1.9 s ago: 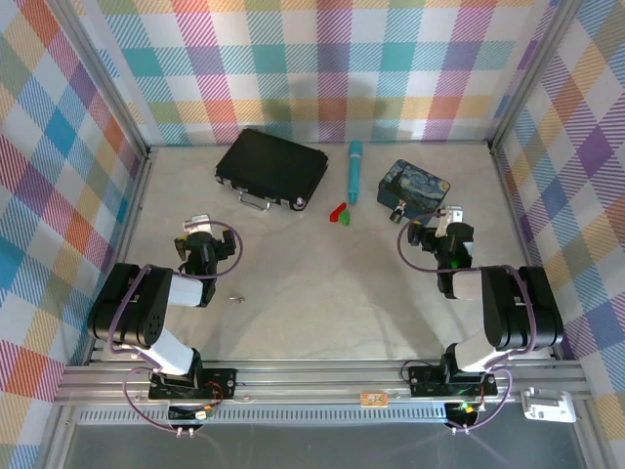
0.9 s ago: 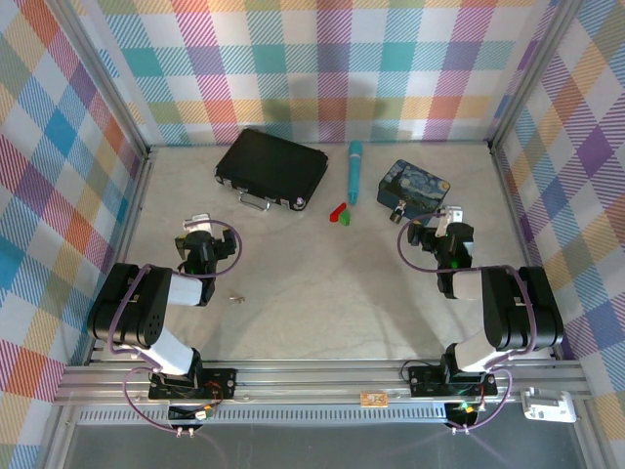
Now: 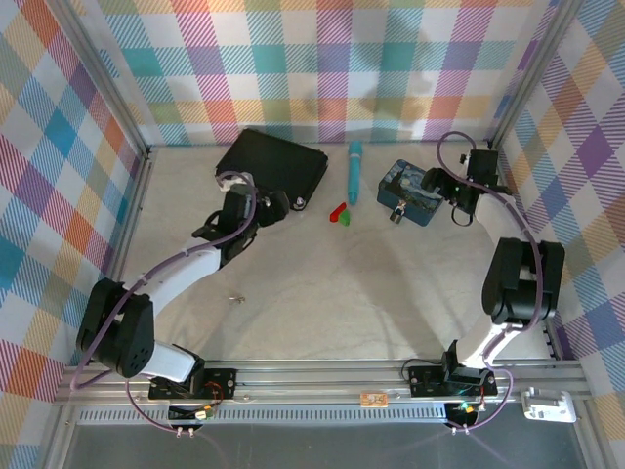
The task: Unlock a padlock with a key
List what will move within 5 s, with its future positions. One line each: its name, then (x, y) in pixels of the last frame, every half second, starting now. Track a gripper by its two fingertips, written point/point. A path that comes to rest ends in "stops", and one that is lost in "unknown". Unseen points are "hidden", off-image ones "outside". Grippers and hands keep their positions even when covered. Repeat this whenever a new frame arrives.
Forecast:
blue Starry Night tin box: (413, 192) (413, 192) (412, 200) (411, 233) (411, 239) (399, 238) (372, 245) (348, 257) (337, 261) (315, 261) (301, 249)
small metal padlock: (397, 212) (397, 212) (397, 220) (395, 254) (394, 261) (388, 262) (372, 274) (353, 286) (345, 291) (326, 288) (314, 275)
robot's left gripper: (238, 207)/(268, 193) (254, 218)/(283, 203) (267, 225)/(295, 212) (296, 217)/(324, 208) (330, 215)/(357, 210) (328, 220)/(356, 218) (310, 228)/(339, 226) (270, 240)/(301, 234) (274, 255)/(304, 246) (269, 260)/(297, 249) (251, 246)/(278, 231)
robot's right gripper: (430, 179)/(458, 193) (422, 189)/(445, 203) (427, 202)/(443, 210) (429, 239)/(451, 249) (428, 225)/(457, 241) (422, 224)/(436, 230) (392, 228)/(405, 229) (355, 237)/(375, 237) (355, 253)/(374, 251) (324, 251)/(338, 248) (302, 223)/(317, 221)

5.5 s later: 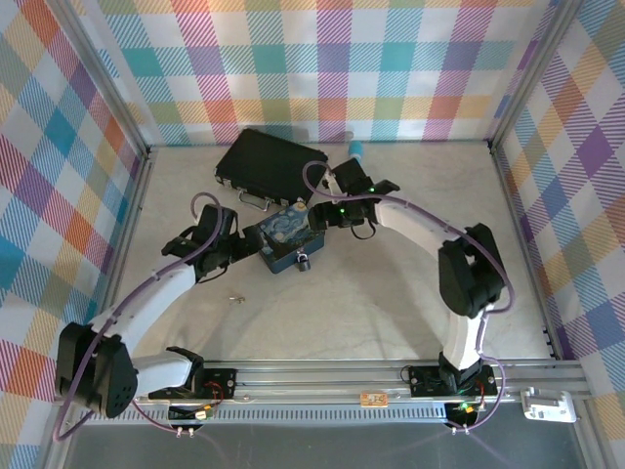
small silver keys on a ring: (236, 299) (258, 300) (286, 301) (313, 302) hidden (322, 302) (329, 295) (342, 284) (354, 272) (359, 266) (359, 262)
robot's left gripper: (212, 252)/(244, 236) (215, 285)/(234, 277) (236, 292)/(248, 288) (291, 287)/(305, 285) (254, 263)/(274, 252) (227, 254)/(246, 238) (231, 252)/(249, 234) (271, 241)/(287, 225) (307, 230)/(322, 214) (315, 228)/(330, 213) (311, 224)/(327, 209)
robot's right gripper: (312, 220)/(336, 215) (338, 246)/(364, 240) (354, 248)/(380, 242) (364, 257)/(389, 252) (329, 289)/(347, 281) (306, 296)/(319, 287) (315, 288)/(318, 286) (349, 262)/(350, 261) (359, 255)/(359, 255) (351, 254)/(351, 254) (360, 256)/(360, 256)

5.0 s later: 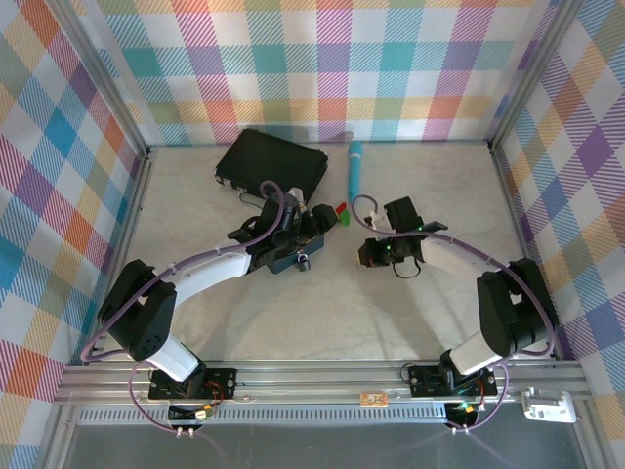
small silver keys on a ring: (359, 262) (362, 272) (365, 282) (369, 287) (373, 293) (377, 297) (377, 297) (376, 299) stops
robot's left gripper: (311, 224)/(327, 209) (300, 218)/(316, 203) (286, 218)/(303, 202) (281, 214)/(299, 198) (280, 215)/(297, 199) (277, 221)/(294, 204) stops
robot's right gripper: (359, 255)/(360, 255) (375, 276)/(387, 277) (363, 272)/(375, 270) (366, 270)/(374, 268) (374, 290)/(385, 289) (368, 293)/(386, 290) (373, 287)/(388, 285) (366, 279)/(382, 277) (366, 290)/(382, 288) (371, 294)/(383, 292) (376, 293)/(379, 292)

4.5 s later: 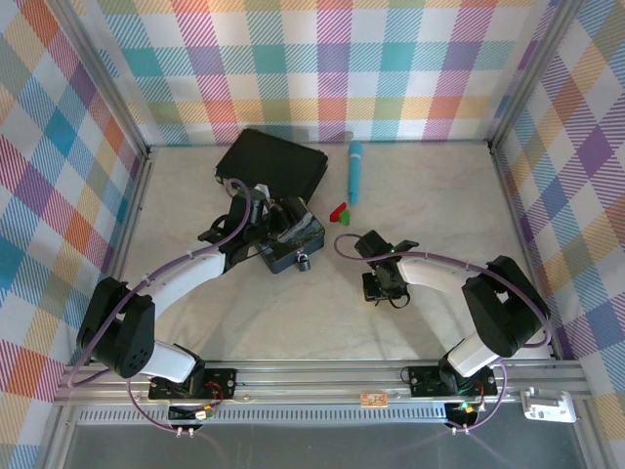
small silver keys on a ring: (376, 300) (374, 302) (370, 287) (369, 260) (365, 240) (359, 235) (359, 233) (358, 234) (357, 237) stops
robot's left gripper: (278, 220)/(294, 203) (278, 220)/(294, 203) (295, 225)/(310, 208) (323, 234)/(336, 219) (345, 230)/(354, 213) (358, 225)/(360, 206) (359, 226)/(360, 208) (358, 231)/(359, 213) (358, 222)/(358, 218) (357, 219)/(357, 219) (345, 211)/(345, 211)
robot's right gripper: (371, 294)/(383, 292) (376, 293)/(379, 292) (375, 280)/(376, 281) (380, 257)/(380, 257) (373, 229)/(373, 229) (366, 228)/(366, 228) (365, 226)/(365, 226) (362, 230)/(362, 230) (361, 232)/(361, 232) (361, 236)/(361, 236) (364, 237)/(373, 237)

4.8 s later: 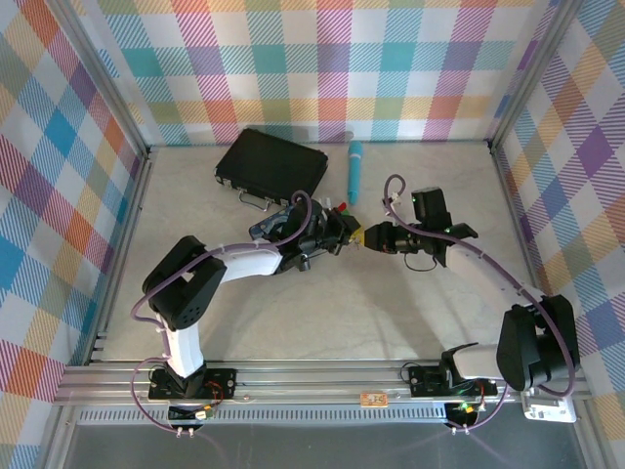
small silver keys on a ring: (355, 242) (351, 235) (347, 228) (346, 229) (346, 226) (345, 227) (349, 235) (350, 233) (351, 228) stops
robot's left gripper: (355, 218)/(355, 218) (342, 205)/(343, 205) (347, 199)/(347, 199) (349, 203)/(349, 202) (349, 201)/(349, 200) (337, 196)/(345, 187) (329, 202)/(340, 195) (328, 205)/(342, 197) (333, 213)/(342, 206) (338, 214)/(344, 210) (343, 207)/(343, 207)
robot's right gripper: (361, 237)/(364, 237) (363, 239)/(373, 239) (358, 229)/(362, 229) (350, 224)/(353, 224) (344, 224)/(345, 223) (346, 226)/(346, 226) (352, 227)/(352, 227) (353, 230)/(353, 230) (353, 229)/(353, 229) (349, 229)/(350, 229) (351, 226)/(355, 225)

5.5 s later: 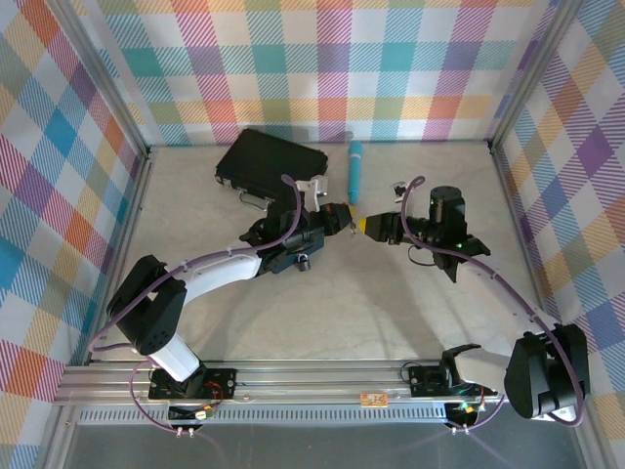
small silver keys on a ring: (353, 226) (355, 228) (356, 229) (356, 225) (355, 222) (353, 219) (352, 216) stops
robot's left gripper: (346, 203)/(346, 203) (350, 196)/(350, 196) (334, 197)/(347, 192) (338, 207)/(352, 201) (337, 211)/(345, 200) (340, 213)/(347, 203) (344, 210)/(344, 210) (341, 198)/(341, 198) (346, 190)/(347, 190) (350, 186)/(350, 186) (350, 185)/(350, 185)
robot's right gripper: (359, 220)/(366, 217) (356, 221)/(358, 220) (360, 224)/(360, 224) (360, 224)/(360, 224) (363, 223)/(364, 222) (356, 226)/(356, 225) (354, 226)/(354, 226) (357, 216)/(369, 209) (363, 212)/(370, 211) (359, 210)/(361, 208) (356, 211)/(357, 209)

